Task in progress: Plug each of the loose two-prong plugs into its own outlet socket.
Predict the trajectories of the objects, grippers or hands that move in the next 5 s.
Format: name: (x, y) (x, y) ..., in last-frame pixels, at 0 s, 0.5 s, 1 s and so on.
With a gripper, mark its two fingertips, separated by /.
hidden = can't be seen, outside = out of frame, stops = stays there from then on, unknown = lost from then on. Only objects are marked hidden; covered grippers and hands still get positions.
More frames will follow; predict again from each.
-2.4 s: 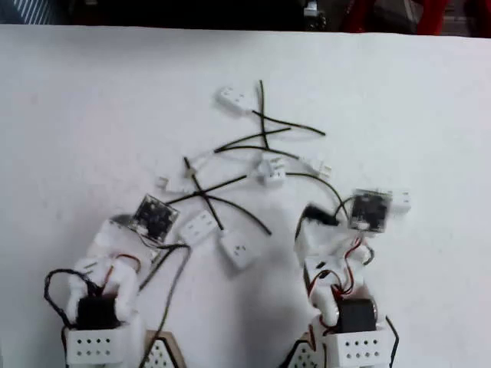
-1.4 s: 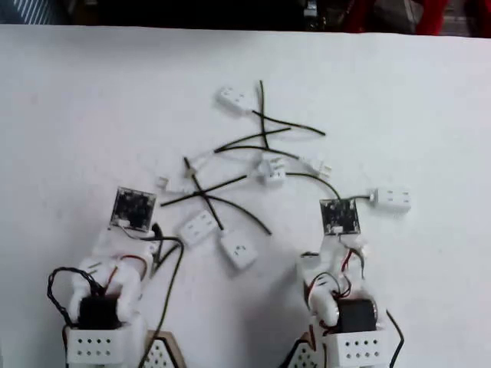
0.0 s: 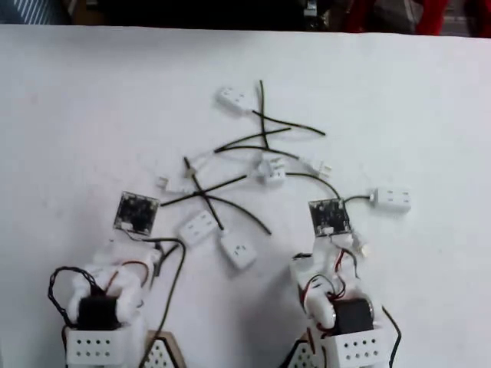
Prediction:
white two-prong plug with black cord: (313, 166) (313, 166) (313, 166) (313, 166) (313, 166) (313, 169) (307, 171) (298, 199) (286, 222) (280, 221) (285, 226)
white two-prong plug with black cord: (357, 241) (357, 241) (357, 241) (357, 241) (357, 241) (357, 241) (348, 260) stops
left gripper: (152, 230)/(159, 233) (136, 222)/(144, 224) (136, 222)/(144, 224) (137, 224)/(151, 226) (138, 225)/(155, 227) stops
right gripper: (305, 251)/(313, 250) (317, 232)/(324, 229) (296, 204)/(307, 199) (286, 178)/(304, 169) (293, 168)/(312, 158) (305, 172)/(318, 163) (303, 175)/(312, 169) (293, 202)/(302, 195) (282, 224)/(292, 218) (275, 224)/(285, 217) (281, 228)/(290, 222)

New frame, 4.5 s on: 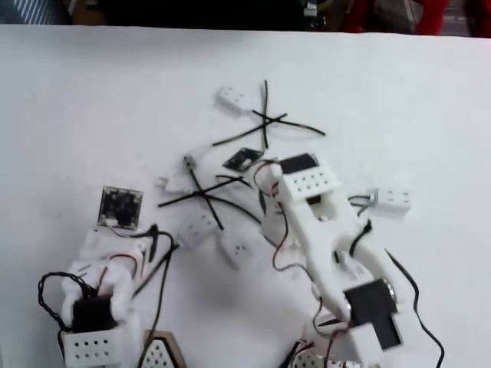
white two-prong plug with black cord: (280, 221) (285, 226) (291, 230) (291, 232) (292, 234) (293, 236) (295, 241) (297, 226) (252, 196) (240, 212) (235, 225)
left gripper: (137, 222)/(156, 225) (137, 222)/(156, 224) (137, 222)/(156, 223) (137, 222)/(156, 223) (137, 222)/(156, 223) (137, 222)/(156, 223) (137, 222)/(156, 223) (136, 219)/(155, 221) (117, 190)/(147, 188) (145, 169)/(183, 176) (143, 169)/(182, 177)
right gripper: (275, 224)/(285, 217) (281, 228)/(290, 222) (286, 232)/(296, 226) (287, 235)/(296, 228) (288, 236)/(297, 230) (289, 238)/(298, 232) (291, 243)/(300, 237) (292, 227)/(302, 223) (247, 204)/(259, 199) (234, 214)/(249, 208) (225, 224)/(241, 217)

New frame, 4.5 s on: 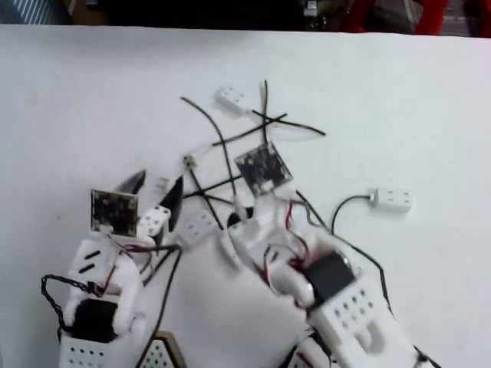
white two-prong plug with black cord: (240, 212) (235, 225) (229, 238) (225, 248) (232, 243) (243, 224) (218, 211) (207, 213) (202, 217) stops
left gripper: (145, 169)/(183, 176) (143, 169)/(182, 177) (141, 169)/(182, 178) (149, 176)/(190, 191) (182, 200)/(215, 230) (143, 198)/(173, 206) (124, 209)/(146, 212) (118, 223)/(140, 225) stops
right gripper: (234, 214)/(249, 208) (225, 224)/(241, 217) (216, 233)/(233, 225) (210, 242)/(227, 234) (217, 244)/(235, 235) (230, 219)/(247, 211) (211, 209)/(225, 202) (200, 212)/(214, 206) (195, 215)/(209, 209) stops

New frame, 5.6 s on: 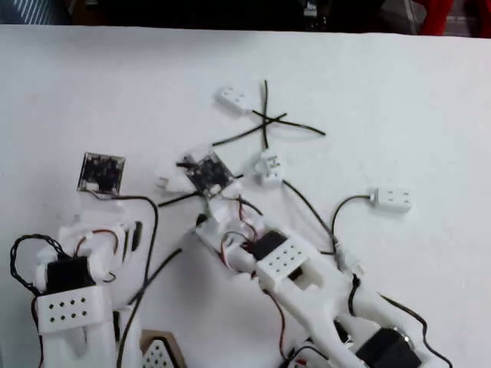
left gripper: (118, 220)/(140, 222) (138, 198)/(162, 200) (152, 180)/(182, 183) (167, 182)/(197, 187) (164, 180)/(197, 185) (166, 194)/(194, 202) (128, 187)/(158, 187) (105, 183)/(137, 178) stops
right gripper: (200, 218)/(214, 212) (201, 218)/(215, 212) (201, 216)/(215, 210) (199, 216)/(213, 210) (195, 219)/(211, 212) (198, 224)/(214, 217) (203, 222)/(218, 215) (205, 221)/(219, 215) (203, 225)/(216, 219) stops

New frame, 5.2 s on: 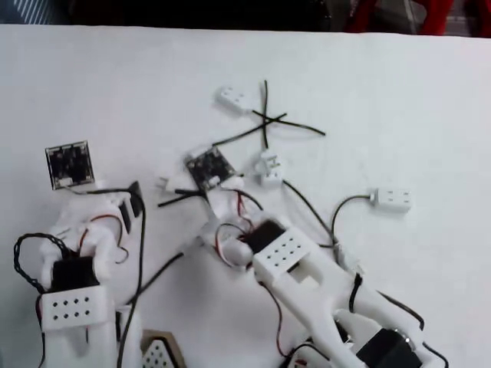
white two-prong plug with black cord: (213, 225) (213, 225) (211, 226) (222, 194) (313, 110) (376, 107) (378, 109) (381, 112) stops
white outlet socket with black cord: (203, 238) (203, 238) (203, 238) (209, 207) (292, 108) (359, 105) (362, 110) (365, 114) (367, 119) stops
left gripper: (106, 185)/(138, 181) (106, 185)/(138, 181) (106, 185)/(138, 181) (100, 186)/(131, 181) stops
right gripper: (206, 227)/(219, 221) (206, 227)/(220, 221) (205, 228)/(219, 222) (216, 197)/(229, 190) (305, 113)/(319, 113) (367, 108)/(381, 112) (324, 121)/(340, 121) (281, 134)/(298, 130) (237, 146)/(256, 140) (198, 155)/(216, 146) (193, 159)/(214, 150)

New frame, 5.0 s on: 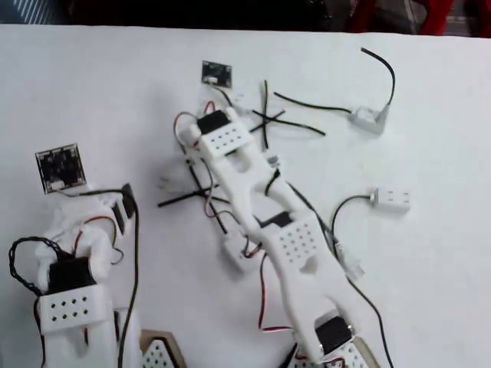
white two-prong plug with black cord: (199, 156) (202, 160) (207, 165) (217, 168) (227, 171) (229, 172) (228, 169) (228, 165) (229, 160) hidden hidden
white outlet socket with black cord: (234, 101) (234, 101) (228, 99) (223, 97) stops
white outlet socket with black cord: (267, 173) (267, 173) (267, 173) (271, 180) (277, 188) (278, 189) stops
right gripper: (193, 159)/(214, 150) (196, 164)/(213, 156) (202, 168)/(215, 161) (219, 160)/(233, 154) (238, 149)/(253, 144) (228, 165)/(246, 159) (220, 171)/(236, 165) (222, 167)/(235, 162) (223, 162)/(234, 157) (246, 178)/(257, 173) (275, 208)/(285, 203)

